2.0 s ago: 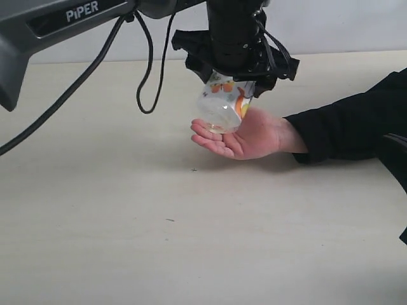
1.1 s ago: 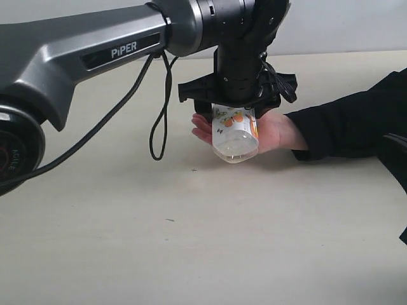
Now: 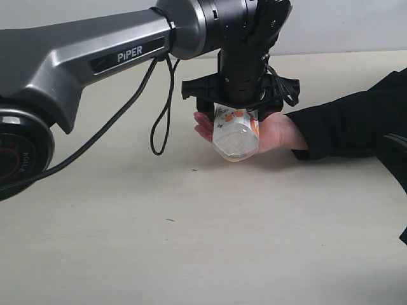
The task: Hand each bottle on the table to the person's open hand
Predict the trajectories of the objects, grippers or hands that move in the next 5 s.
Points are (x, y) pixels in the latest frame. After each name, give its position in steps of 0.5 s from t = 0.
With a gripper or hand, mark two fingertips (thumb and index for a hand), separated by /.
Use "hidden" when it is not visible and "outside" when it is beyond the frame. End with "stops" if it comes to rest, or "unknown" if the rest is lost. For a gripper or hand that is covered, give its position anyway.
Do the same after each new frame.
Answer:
clear plastic bottle with fruit label: (236, 121) (235, 122) (255, 114) (336, 91) hidden hidden hidden hidden hidden hidden hidden
person's hand: (244, 105)/(195, 114) (245, 104)/(196, 112) (261, 94)/(218, 102) (326, 61)/(301, 62) outside outside outside outside outside outside outside
robot's left gripper: (223, 119)/(269, 120) (215, 117)/(276, 121) (216, 76)/(283, 83) (243, 58)/(244, 58) (173, 143)/(174, 143) (155, 152)/(156, 153) (177, 123)/(177, 123) (181, 36)/(181, 36) outside outside outside

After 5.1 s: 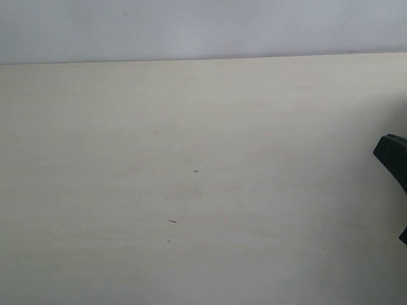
robot's right gripper: (381, 144)/(381, 143) (381, 144)/(381, 143) (381, 144)/(381, 143) (381, 144)/(381, 143) (381, 144)/(381, 143) (381, 144)/(381, 143) outside outside outside stops

